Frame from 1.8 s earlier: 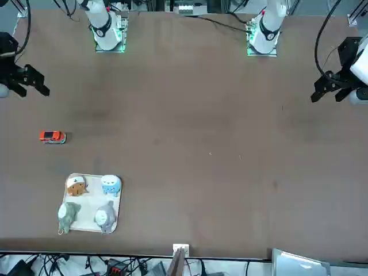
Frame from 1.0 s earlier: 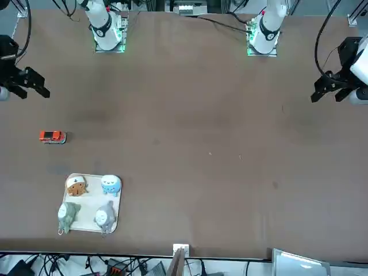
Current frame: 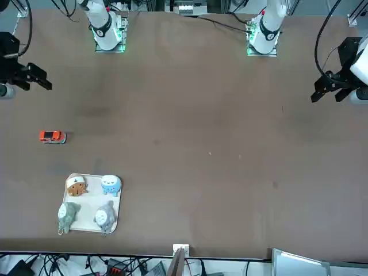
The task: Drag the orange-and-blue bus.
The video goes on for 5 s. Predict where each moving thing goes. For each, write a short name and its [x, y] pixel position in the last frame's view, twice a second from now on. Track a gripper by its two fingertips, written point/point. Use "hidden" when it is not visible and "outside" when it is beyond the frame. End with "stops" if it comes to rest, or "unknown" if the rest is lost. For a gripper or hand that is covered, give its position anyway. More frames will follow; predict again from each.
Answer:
orange-and-blue toy bus: [53, 137] [53, 137] [53, 137] [53, 137] [53, 137] [53, 137] [53, 137] [53, 137] [53, 136] [54, 136] [62, 138]
left gripper: [51, 89]/[28, 89] [42, 84]/[25, 85] [33, 80]/[21, 81] [36, 101]/[26, 104] [43, 124]/[32, 127] [48, 134]/[37, 139] [49, 135]/[42, 141] [51, 135]/[46, 143] [52, 134]/[49, 143] [53, 134]/[50, 143] [60, 135]/[58, 144]

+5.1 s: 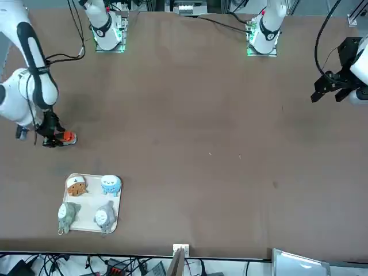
orange-and-blue toy bus: [64, 138] [85, 140] [105, 141] [119, 142] [127, 142] [133, 141] [134, 139] stops
left gripper: [63, 136]/[60, 145] [84, 137]/[81, 147] [105, 138]/[102, 148] [119, 139]/[116, 149] [126, 139]/[124, 148] [132, 139]/[130, 148] [134, 136]/[131, 149] [134, 136]/[130, 150] [127, 136]/[123, 148] [114, 131]/[110, 141] [97, 121]/[92, 129]

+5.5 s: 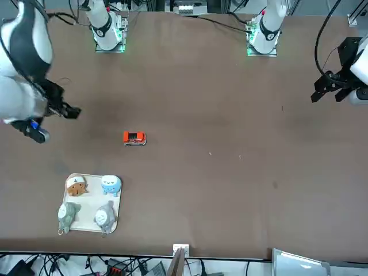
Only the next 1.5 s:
left gripper: [79, 110]/[74, 117] [71, 101]/[59, 107] [63, 91]/[44, 96] [56, 84]/[32, 88]

